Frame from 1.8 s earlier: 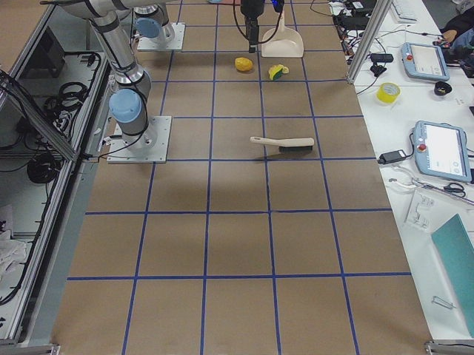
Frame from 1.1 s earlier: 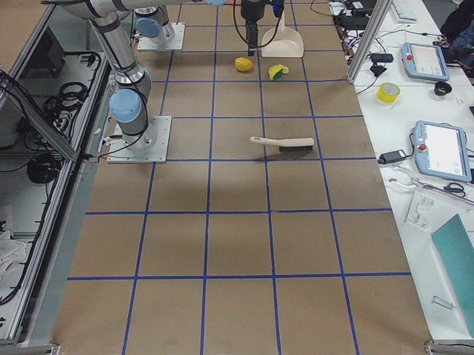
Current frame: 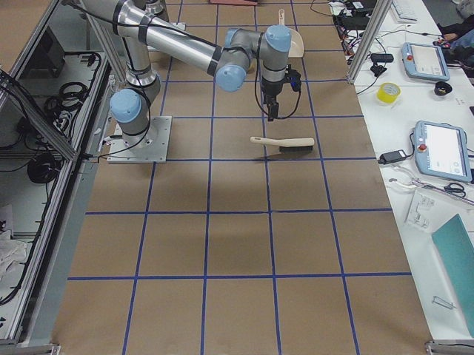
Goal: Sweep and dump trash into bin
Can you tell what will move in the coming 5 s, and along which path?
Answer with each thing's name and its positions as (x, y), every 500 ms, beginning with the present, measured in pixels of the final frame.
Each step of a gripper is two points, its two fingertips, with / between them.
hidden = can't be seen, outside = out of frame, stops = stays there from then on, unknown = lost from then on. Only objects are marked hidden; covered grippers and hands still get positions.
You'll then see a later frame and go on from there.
beige hand brush with black bristles: (286, 143) (286, 143) (286, 143) (286, 143) (286, 143) (287, 138) (289, 129) (291, 119) (289, 106) (281, 89) (278, 82)
robot's left gripper: outside outside/(265, 6) (283, 3)/(269, 8) (288, 9)/(273, 12) (292, 14)/(278, 16) (289, 19)/(275, 21) (288, 23)/(275, 24) (284, 23)/(279, 23) stops
robot's right gripper: (266, 104)/(270, 120) (267, 121)/(270, 137) (264, 130)/(267, 147) (263, 134)/(265, 148) (262, 136)/(263, 148) (262, 140)/(262, 145) (264, 139)/(264, 144) (269, 124)/(269, 129) (264, 99)/(265, 103) (258, 85)/(259, 88) (257, 76)/(257, 80)

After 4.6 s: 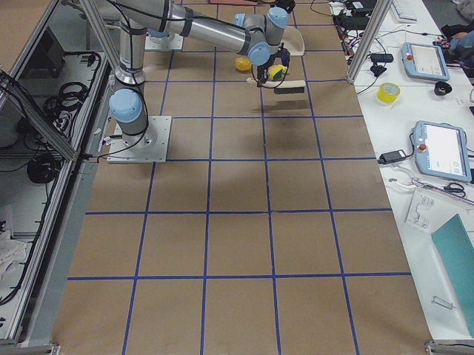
beige hand brush with black bristles: (280, 86) (277, 80) (275, 75) (273, 68) (273, 59) (273, 50) (273, 46) (273, 50) (272, 53) (268, 56) (261, 59)
beige dustpan: (284, 39) (284, 39) (284, 39) (284, 39) (284, 39) (284, 39) (284, 38) (282, 38) (281, 38) (272, 37) (260, 36)
yellow and green sponge: (276, 72) (276, 70) (276, 69) (276, 64) (278, 55) (280, 46) (280, 41) (278, 42) (276, 43) (268, 42) (256, 39)
small yellowish bread piece: (284, 70) (283, 69) (283, 68) (284, 63) (286, 55) (288, 46) (288, 42) (287, 43) (286, 44) (277, 43) (265, 42)
robot's left gripper: (283, 22)/(278, 22) (283, 21)/(278, 22) (284, 21)/(278, 21) (284, 20)/(279, 21) (285, 19)/(279, 19) (285, 18)/(279, 18) (285, 19)/(279, 19) (284, 18)/(278, 19) (282, 19)/(276, 19) (277, 19)/(272, 19) (265, 15)/(260, 15)
robot's right gripper: (258, 83)/(259, 87) (256, 76)/(257, 79) (254, 71)/(254, 75) (254, 60)/(254, 63) (257, 46)/(256, 49) (253, 39)/(252, 42) (253, 40)/(252, 43) (258, 44)/(257, 46) (251, 49)/(251, 52) (249, 48)/(248, 52) (243, 51)/(242, 54)

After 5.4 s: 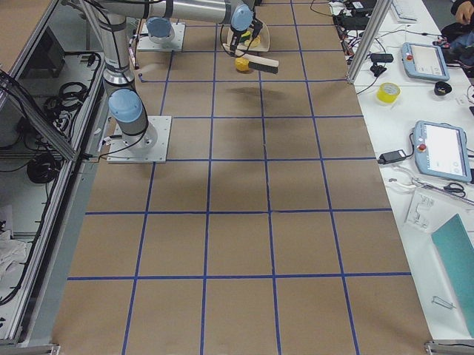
beige hand brush with black bristles: (256, 61) (246, 65) (243, 66) (241, 68) (240, 67) (241, 67) (245, 59) (249, 52) (252, 46) (251, 49) (250, 52)
yellow-orange potato-like lump: (244, 64) (244, 64) (244, 64) (244, 64) (243, 63) (243, 63) (247, 55) (250, 48) (253, 42) stops
robot's right gripper: (234, 52)/(232, 55) (226, 57)/(225, 60) (222, 61)/(220, 64) (221, 62)/(220, 66) (221, 62)/(220, 66) (222, 61)/(221, 64) (224, 56)/(223, 59) (232, 44)/(230, 47) (234, 39)/(232, 43) (233, 44)/(231, 47) (232, 49)/(230, 52)

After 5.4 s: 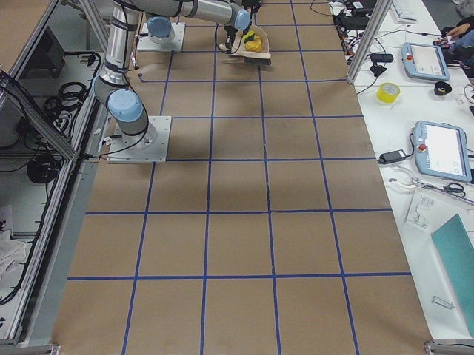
beige hand brush with black bristles: (249, 55) (255, 55) (262, 56) (272, 72) (284, 103) (290, 125) (290, 138) (290, 147) stops
beige dustpan: (248, 38) (253, 25) (258, 11) (261, 4) hidden hidden hidden hidden hidden hidden hidden
yellow-orange potato-like lump: (253, 47) (259, 31) (265, 15) (267, 7) hidden hidden hidden hidden hidden hidden hidden
yellow and green sponge: (249, 36) (254, 23) (259, 10) (261, 4) hidden hidden hidden hidden hidden hidden hidden
small yellowish bread piece: (257, 40) (262, 25) (266, 10) (269, 3) hidden hidden hidden hidden hidden hidden hidden
robot's left gripper: (251, 20)/(245, 20) (251, 20)/(246, 20) (252, 10)/(247, 10) outside outside outside outside outside outside outside outside
robot's right gripper: (231, 50)/(229, 53) (232, 51)/(231, 54) (238, 50)/(238, 53) (250, 61)/(249, 64) (262, 98)/(262, 102) (266, 125)/(266, 129) (267, 140)/(267, 145) (265, 146)/(266, 151) stops

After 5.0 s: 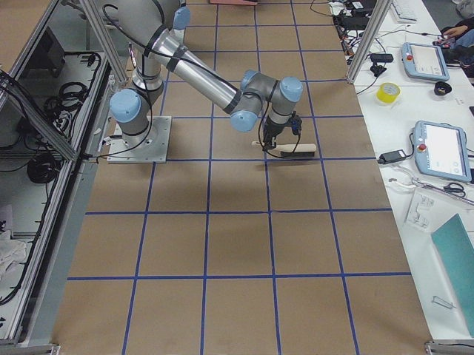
beige dustpan: hidden hidden (254, 21) (248, 31) (242, 40) (240, 41) stops
robot's left gripper: outside outside (264, 0)/outside (254, 14)/(248, 14) (246, 22)/(240, 22) (243, 23)/(238, 23) (245, 23)/(237, 22) (252, 14)/(240, 14) (252, 8)/(240, 8) (250, 15)/(236, 15) (248, 21)/(234, 20)
robot's right gripper: (264, 146)/(264, 151) (263, 146)/(264, 151) (263, 146)/(263, 151) (262, 144)/(263, 153) (265, 139)/(266, 151) (268, 118)/(269, 134) (265, 80)/(266, 95) (259, 59)/(262, 73) (256, 49)/(259, 65) (254, 53)/(257, 69) (253, 55)/(255, 70)

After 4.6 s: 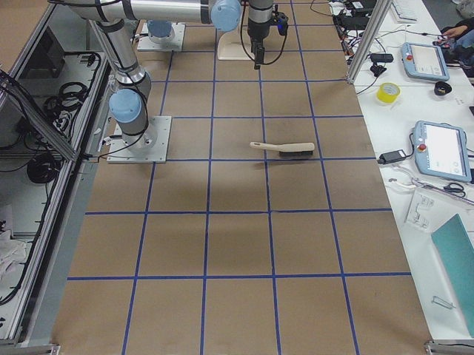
beige dustpan: (238, 43) (238, 43) (238, 43) (240, 43) (250, 43) (264, 42) (277, 41) stops
robot's left gripper: (249, 16)/(236, 15) (248, 21)/(233, 20) (247, 22)/(232, 21) (244, 24)/(236, 23) (252, 15)/(246, 15) (267, 11)/(262, 11) (278, 20)/(273, 20) (282, 19)/(275, 19) (281, 1)/(266, 3) outside outside

